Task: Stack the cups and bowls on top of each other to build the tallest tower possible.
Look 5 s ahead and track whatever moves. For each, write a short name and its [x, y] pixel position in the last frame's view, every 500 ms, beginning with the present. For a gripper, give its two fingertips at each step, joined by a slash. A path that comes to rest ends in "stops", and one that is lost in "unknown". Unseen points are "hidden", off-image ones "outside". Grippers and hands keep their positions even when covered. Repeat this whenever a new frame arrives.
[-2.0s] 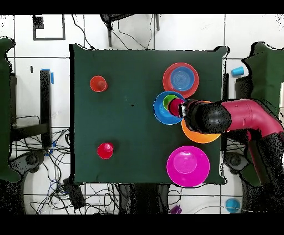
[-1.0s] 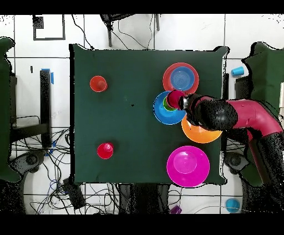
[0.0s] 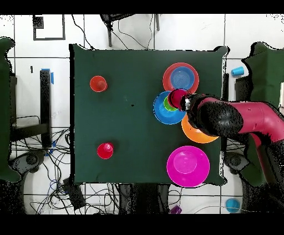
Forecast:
dark pink cup: [178, 99] [174, 98] [172, 100] [174, 103] [174, 107] [174, 107] [174, 107] [173, 106] [172, 106] [170, 106] [168, 106]
gripper: [187, 96]/[187, 96] [185, 94]/[185, 94] [182, 96]/[182, 96] [184, 100]/[184, 100] [183, 104]/[183, 104] [183, 105]/[183, 105] [182, 104]/[182, 104] [182, 103]/[182, 103] [181, 102]/[181, 102] [179, 103]/[179, 103] [176, 105]/[177, 104]

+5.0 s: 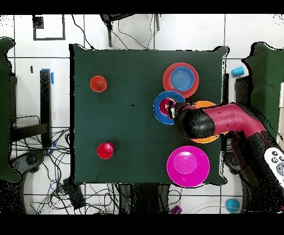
dark pink cup: [168, 106] [174, 102] [174, 99] [173, 102] hidden hidden hidden [173, 102] hidden hidden hidden
gripper: [176, 105]/[177, 104] [172, 106]/[181, 103] [173, 105]/[182, 103] [165, 103]/[174, 100] [152, 97]/[161, 94] [148, 93]/[157, 89] [140, 91]/[149, 88] [129, 82]/[138, 79] [124, 74]/[133, 71] [111, 66]/[120, 64] [105, 66]/[114, 65]

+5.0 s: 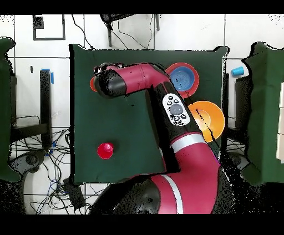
gripper: [105, 66]/[114, 65] [111, 63]/[120, 62] [116, 59]/[125, 58] [115, 61]/[124, 60] [112, 66]/[121, 65] [111, 67]/[120, 67] [109, 68]/[118, 67] [108, 64]/[118, 64] [107, 63]/[116, 62] [105, 66]/[114, 66] [103, 73]/[112, 72]

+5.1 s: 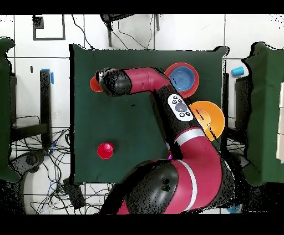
orange cup: [99, 84] [99, 84] [98, 84] [97, 86] [95, 87] [95, 87] [95, 87] [98, 87] [100, 88] [101, 89] [114, 89]
gripper: [102, 73]/[111, 73] [98, 78]/[106, 78] [96, 80]/[104, 80] [95, 83]/[103, 83] [95, 89]/[103, 88] [99, 89]/[108, 88] [101, 89]/[109, 88] [104, 87]/[104, 87] [100, 87]/[108, 86] [110, 88]/[119, 87] [126, 81]/[135, 80]

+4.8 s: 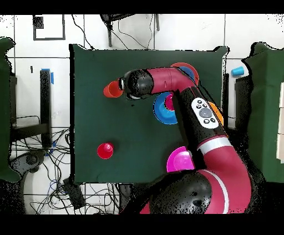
orange cup: [114, 89] hidden hidden hidden [129, 90] [128, 90] [127, 90] [127, 90] [127, 89] [124, 90] [122, 89]
gripper: [125, 83]/[133, 82] [114, 83]/[123, 81] [100, 88]/[108, 86] [104, 92]/[112, 90] [107, 89]/[115, 87] [111, 84]/[119, 82] [121, 80]/[130, 79] [134, 80]/[142, 79] [134, 80]/[142, 79] [131, 82]/[139, 82] [131, 87]/[139, 87]

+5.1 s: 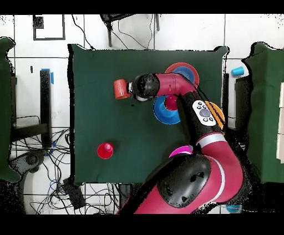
orange cup: [122, 89] [118, 90] [118, 90] [122, 89] [127, 87] [134, 85] [136, 84] [134, 85] [131, 87] stops
gripper: [131, 88]/[139, 88] [128, 89]/[135, 89] [127, 89]/[135, 89] [126, 91]/[134, 90] [122, 98]/[130, 96] [119, 111]/[127, 109] [117, 126]/[126, 124] [112, 135]/[120, 132] [105, 138]/[113, 134] [106, 142]/[114, 138] [109, 148]/[116, 144]

